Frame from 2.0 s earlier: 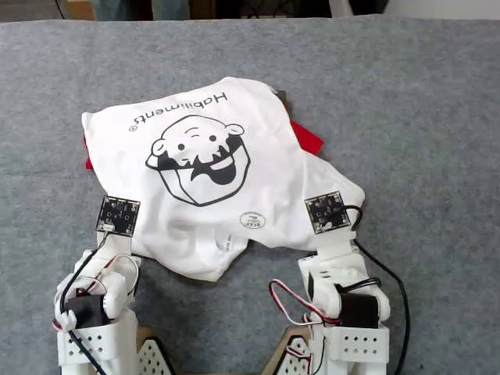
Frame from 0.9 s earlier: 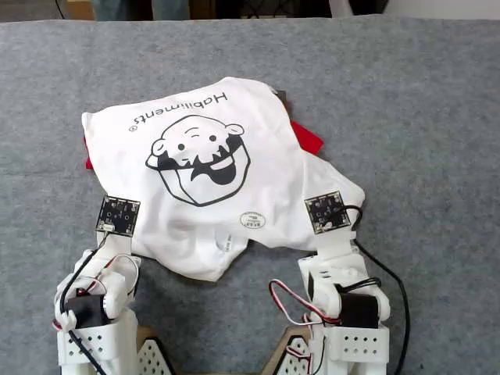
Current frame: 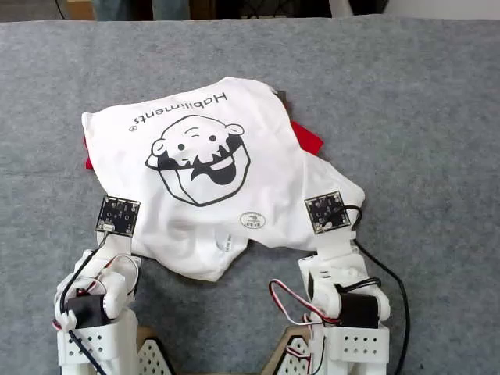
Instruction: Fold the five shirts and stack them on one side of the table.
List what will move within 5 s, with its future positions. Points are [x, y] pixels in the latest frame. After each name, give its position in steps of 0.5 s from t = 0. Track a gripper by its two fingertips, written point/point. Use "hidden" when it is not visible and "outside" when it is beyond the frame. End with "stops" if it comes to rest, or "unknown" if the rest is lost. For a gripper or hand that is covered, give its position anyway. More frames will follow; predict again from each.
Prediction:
white printed T-shirt: [212, 180] [212, 180] [212, 180] [212, 180] [212, 180] [212, 180] [212, 180] [212, 180] [209, 181] [238, 162] [344, 213]
right gripper: [319, 248]/[325, 247] [319, 248]/[325, 247] [319, 248]/[325, 247] [319, 248]/[325, 247] [319, 248]/[325, 247] [306, 230]/[319, 227] [282, 199]/[307, 191] [254, 196]/[286, 183] [252, 197]/[262, 193] [332, 150]/[341, 148] [420, 190]/[424, 195]

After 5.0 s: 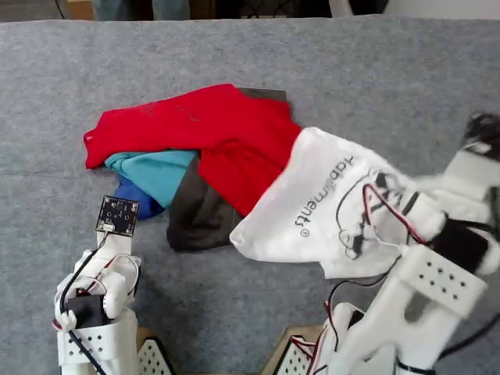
white printed T-shirt: [344, 213] [339, 210] [337, 209] [337, 209] [337, 209] [336, 209] [335, 209] [335, 209] [335, 209] [335, 209] [331, 208]
red shirt: [215, 139] [215, 139] [215, 139] [215, 139] [215, 139] [196, 139] [95, 144] [41, 146] stops
dark grey shirt: [228, 172] [228, 172] [228, 172] [228, 172] [227, 171] [206, 169] [105, 166] [51, 167] [50, 172] [48, 177] [48, 177]
turquoise shirt: [162, 172] [162, 172] [162, 172] [162, 172] [162, 171] [153, 172] [85, 197] [49, 212] [52, 213] stops
royal blue shirt: [144, 192] [144, 192] [144, 192] [144, 192] [142, 191] [118, 186] hidden hidden hidden [2, 258] [2, 258]
left gripper: [122, 255]/[116, 253] [117, 201]/[111, 198] [142, 197]/[119, 188] [184, 190]/[135, 172] [186, 170]/[151, 159] [149, 161]/[134, 158] outside outside outside [238, 233]/[211, 205] [229, 237]/[215, 223]
right gripper: [420, 190]/[424, 195] [397, 223]/[403, 227] [382, 238]/[388, 240] [377, 238]/[384, 241] [377, 238]/[384, 241] [377, 238]/[384, 241] [377, 238]/[384, 241] [377, 238]/[384, 241] [377, 238]/[384, 241] [377, 238]/[384, 241] [366, 238]/[390, 239]

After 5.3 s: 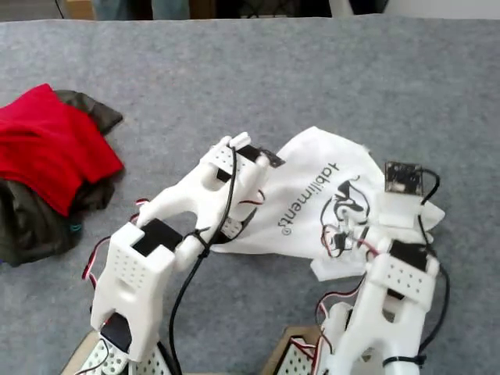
white printed T-shirt: [328, 208] [272, 207] [221, 219] [200, 228] [198, 229] [198, 229] [197, 229] [197, 229] [192, 221] [176, 215] [176, 216]
left gripper: [224, 239]/[217, 234] [143, 240]/[136, 235] [80, 259]/[72, 255] [64, 255]/[26, 257] [97, 215]/[44, 224] [149, 167]/[100, 181] [200, 120]/[157, 138] [221, 152]/[186, 155] [183, 123]/[177, 123] [125, 122]/[119, 123] [104, 125]/[98, 127]
right gripper: [359, 238]/[395, 238] [349, 234]/[386, 220] [343, 235]/[381, 213] [337, 242]/[374, 222] [345, 247]/[381, 228] [362, 246]/[400, 231] [379, 245]/[418, 234] [375, 250]/[414, 241] [337, 238]/[373, 223] [295, 223]/[324, 209] [319, 189]/[350, 183]

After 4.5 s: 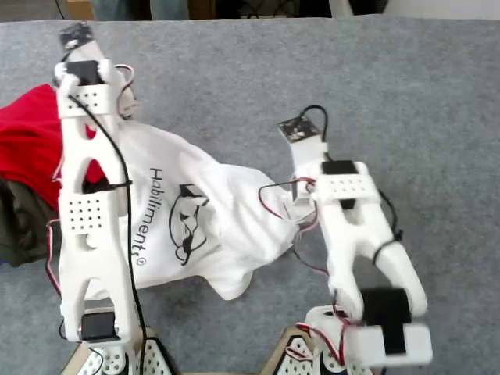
white printed T-shirt: [176, 215] [176, 216] [175, 218] [176, 220] [195, 228] [235, 263] [243, 271] stops
red shirt: [41, 145] [41, 146] [39, 150] [38, 155] [44, 155] [64, 155] [67, 155] [52, 154] [35, 153] [28, 152] [28, 152]
dark grey shirt: [48, 177] [48, 177] [48, 178] [48, 180] [49, 182] [51, 183] [52, 183] [49, 181] [39, 175] [33, 172] [33, 172]
turquoise shirt: hidden hidden hidden hidden hidden hidden hidden [58, 217] [44, 223] [35, 227] [35, 227]
left gripper: [125, 122]/[119, 123] [104, 125]/[98, 127] [84, 135]/[78, 137] [70, 148]/[64, 150] [83, 156]/[77, 157] [122, 171]/[116, 171] [139, 175]/[111, 175] [116, 174]/[70, 183] [67, 158]/[20, 178] [74, 155]/[26, 181] [97, 187]/[48, 209]
right gripper: [295, 223]/[324, 209] [319, 189]/[350, 183] [305, 195]/[333, 189] [280, 224]/[300, 216] [325, 251]/[337, 248] [399, 289]/[407, 286] [432, 289]/[454, 280] [366, 239]/[399, 224] [324, 208]/[365, 197] [315, 215]/[355, 207] [299, 231]/[335, 221]

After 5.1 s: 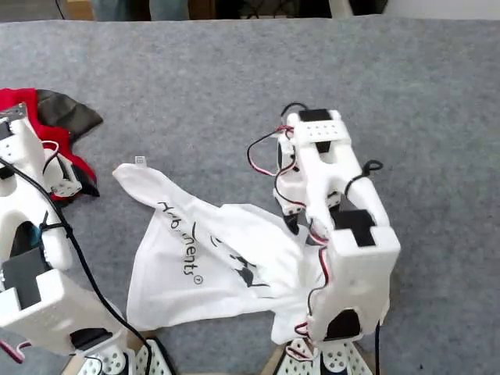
white printed T-shirt: [241, 270] [241, 270] [249, 250] [253, 237] stops
left gripper: [98, 196]/[50, 217] [98, 196]/[50, 217] [119, 177]/[74, 197] [132, 168]/[90, 187] [135, 173]/[93, 192] [137, 178]/[97, 198] [138, 181]/[99, 201] [138, 181]/[99, 201] [138, 180]/[99, 200] [134, 176]/[96, 196] [131, 171]/[93, 192]
right gripper: [295, 234]/[330, 223] [295, 237]/[305, 235] [320, 185]/[328, 183] [334, 152]/[342, 151] [332, 148]/[343, 149] [330, 144]/[343, 147] [329, 142]/[345, 145] [329, 144]/[348, 146] [328, 149]/[348, 147] [330, 150]/[343, 149] [331, 151]/[339, 150]

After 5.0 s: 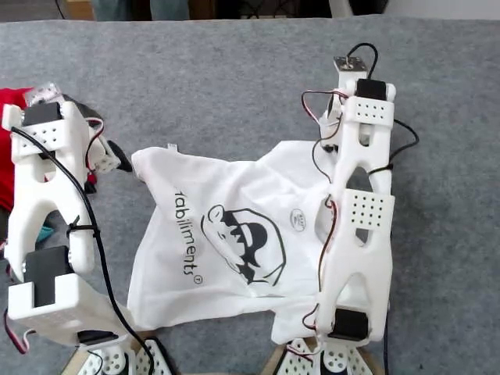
white printed T-shirt: [255, 237] [271, 234] [277, 233] [277, 233] [277, 233] [277, 234] [269, 225] [258, 160] [259, 140] [278, 206] [289, 209]
left gripper: [131, 171]/[93, 192] [179, 139]/[142, 159] [215, 117]/[180, 140] [227, 122]/[198, 144] [220, 139]/[197, 156] [207, 147]/[197, 155] [188, 122]/[182, 125] [131, 65]/[123, 67] [74, 66]/[64, 70] [34, 164]/[22, 171] [11, 198]/[2, 205]
right gripper: [331, 151]/[339, 150] [381, 155]/[388, 154] [401, 156]/[408, 156] [400, 156]/[407, 156] [400, 156]/[407, 156] [400, 156]/[407, 156] [376, 133]/[384, 133] [409, 56]/[419, 56] [451, 32]/[461, 34] [485, 103]/[488, 110] [498, 130]/[498, 139]

